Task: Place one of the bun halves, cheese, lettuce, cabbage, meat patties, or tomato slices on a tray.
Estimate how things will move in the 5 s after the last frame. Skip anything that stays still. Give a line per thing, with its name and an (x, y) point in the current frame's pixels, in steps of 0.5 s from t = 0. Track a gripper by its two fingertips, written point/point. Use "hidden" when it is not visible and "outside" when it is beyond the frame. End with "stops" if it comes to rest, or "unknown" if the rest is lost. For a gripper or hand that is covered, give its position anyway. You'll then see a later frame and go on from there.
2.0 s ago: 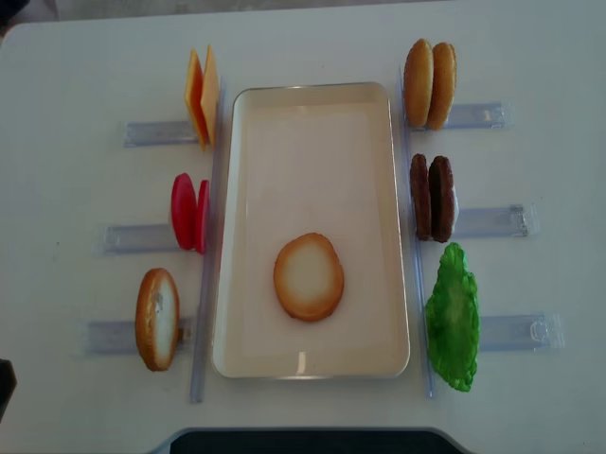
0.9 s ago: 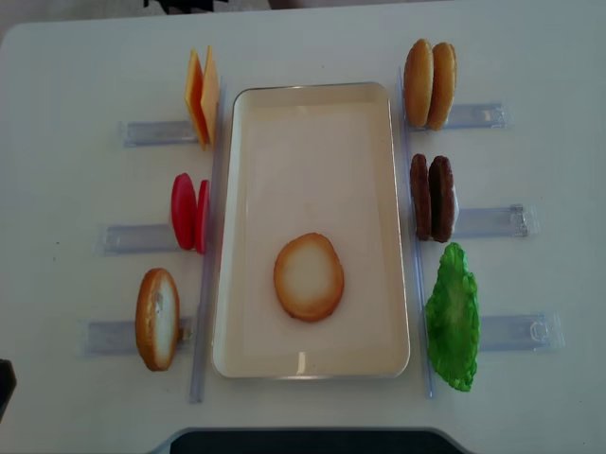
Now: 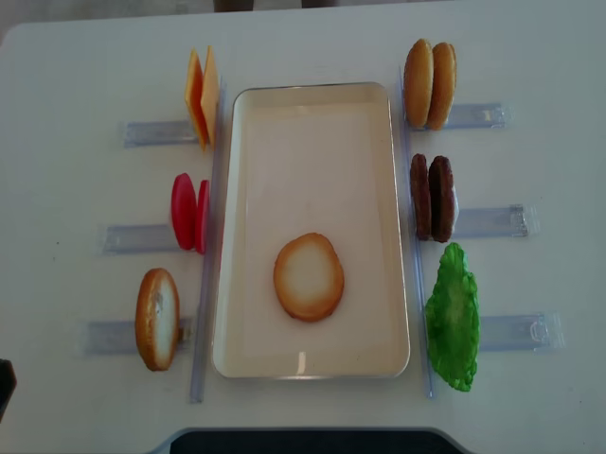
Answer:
black robot gripper: outside outside outside outside outside (540, 289)/(565, 303) (493, 299)/(521, 313) (450, 305)/(479, 320) (426, 302)/(459, 316) (424, 302)/(457, 312) (428, 302)/(452, 305)

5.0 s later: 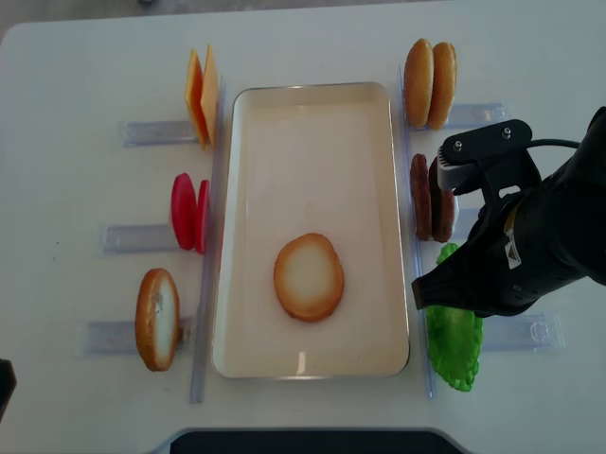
green lettuce leaf: (454, 313) (447, 317) (401, 321) (355, 295) (295, 274) (278, 261) (288, 262) (292, 253) (294, 263) (294, 262) (296, 267)
black robot gripper: (428, 302)/(452, 305) (429, 301)/(440, 303) (394, 297)/(403, 300) (350, 274)/(359, 278) (300, 256)/(306, 262) (284, 242)/(288, 249) (293, 242)/(297, 249) (299, 234)/(303, 241) (301, 243)/(305, 250) (300, 242)/(304, 249) (304, 247)/(308, 254)

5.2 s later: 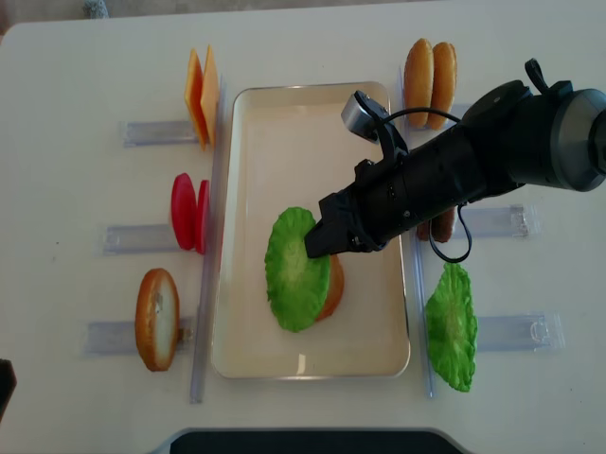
green lettuce leaf: (297, 270) (300, 269) (303, 268) (307, 271) stops
black robot gripper: (306, 249)/(310, 256) (311, 249)/(314, 256) (309, 248)/(319, 253) (305, 252)/(327, 254) (316, 253)/(346, 259) (334, 242)/(367, 252) (398, 225)/(425, 237) (454, 161)/(482, 178) outside outside outside

